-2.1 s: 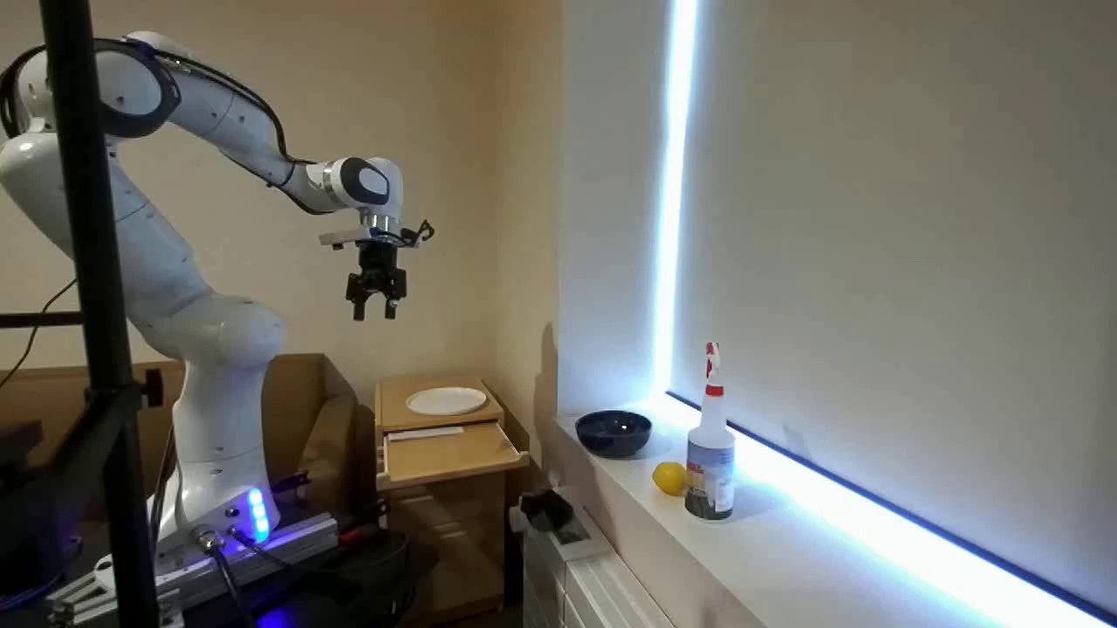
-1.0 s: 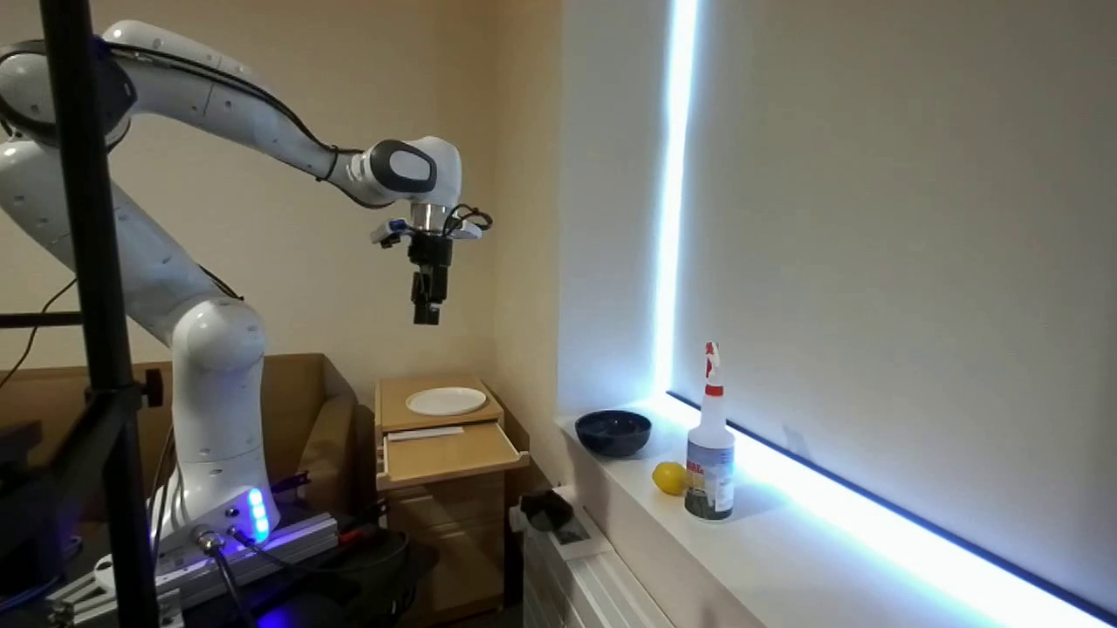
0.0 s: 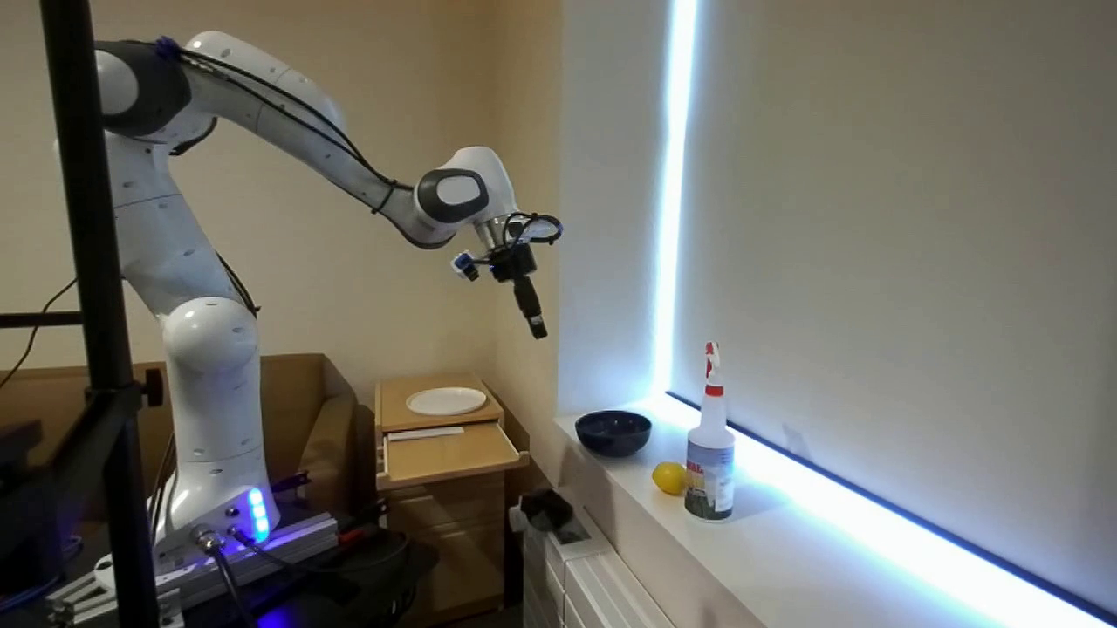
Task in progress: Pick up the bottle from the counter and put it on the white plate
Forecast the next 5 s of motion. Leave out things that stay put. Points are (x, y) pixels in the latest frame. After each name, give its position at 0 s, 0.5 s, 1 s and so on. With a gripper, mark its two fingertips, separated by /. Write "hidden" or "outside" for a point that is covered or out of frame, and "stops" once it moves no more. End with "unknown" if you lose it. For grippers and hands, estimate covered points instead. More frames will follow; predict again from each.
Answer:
gripper: (543, 336)/(539, 335) (578, 328)/(578, 326) (636, 342)/(644, 338) (664, 351)/(678, 343) (676, 361)/(687, 354) (694, 369)/(699, 359) (696, 372)/(701, 362) (705, 377)/(711, 365) (714, 388)/(720, 377) (722, 390)/(725, 384) (721, 392)/(725, 387)

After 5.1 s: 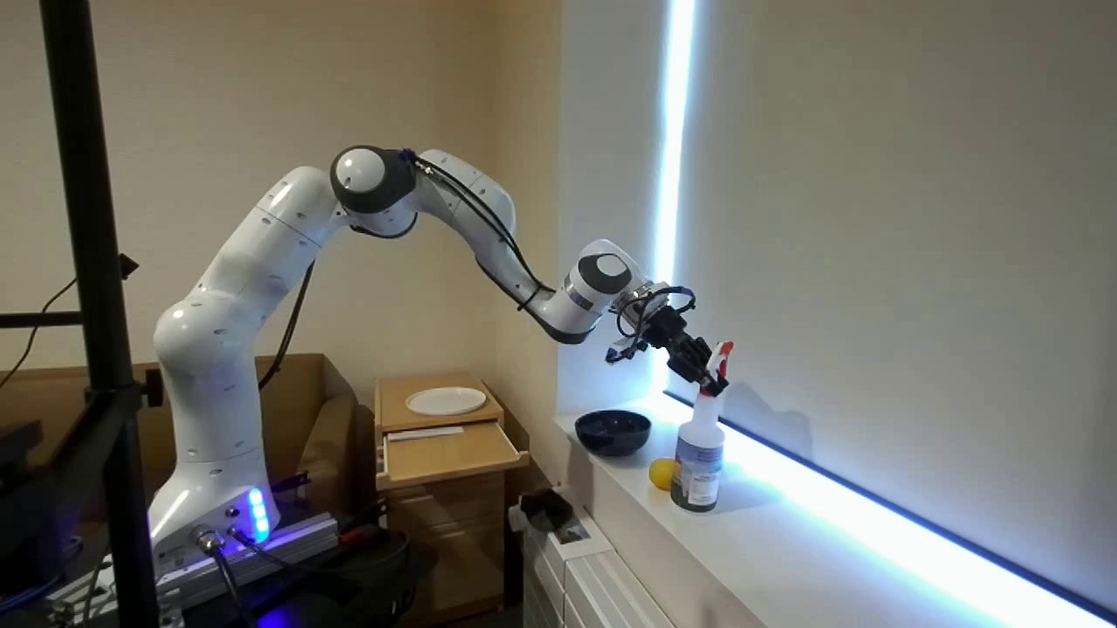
spray bottle with red trigger: (703, 443) (689, 368) (627, 330) (563, 294) (532, 283) (502, 288) (490, 290) (476, 296) (468, 302) (464, 310) (455, 321)
yellow lemon: (667, 475) (662, 448) (666, 449) (671, 452) stops
gripper: (719, 392)/(723, 387) (711, 332)/(716, 326) (667, 251)/(669, 247) (575, 236)/(575, 233) (575, 242)/(575, 239) (534, 246)/(530, 246) (512, 248)/(507, 246) (498, 256)/(492, 255) (482, 266)/(475, 265) (483, 266)/(477, 265) (463, 285)/(455, 285)

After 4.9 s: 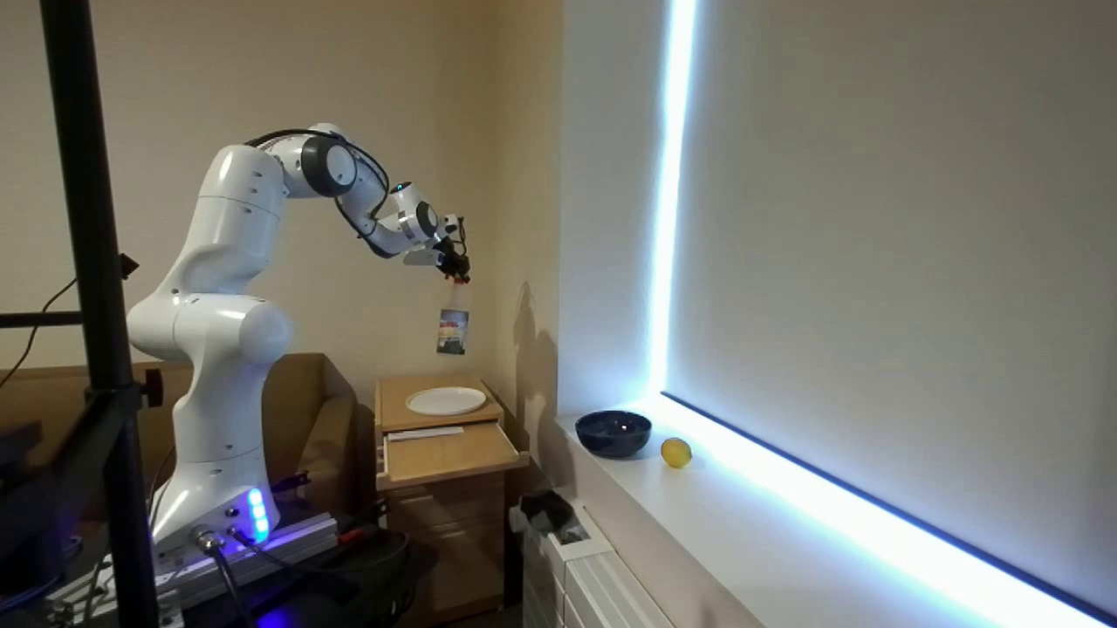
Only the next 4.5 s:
spray bottle with red trigger: (456, 319) (453, 325) (451, 333) (452, 353) (451, 357) (452, 366) (450, 366) (445, 365) (436, 364) (431, 363)
gripper: (467, 281)/(460, 281) (461, 285)/(453, 284) (460, 296)/(452, 295) (461, 316)/(454, 316) (458, 320)/(452, 320) (460, 329)/(454, 329) (458, 330)/(452, 329) (458, 331)/(447, 328) (447, 322)/(429, 317) (440, 313)/(421, 307)

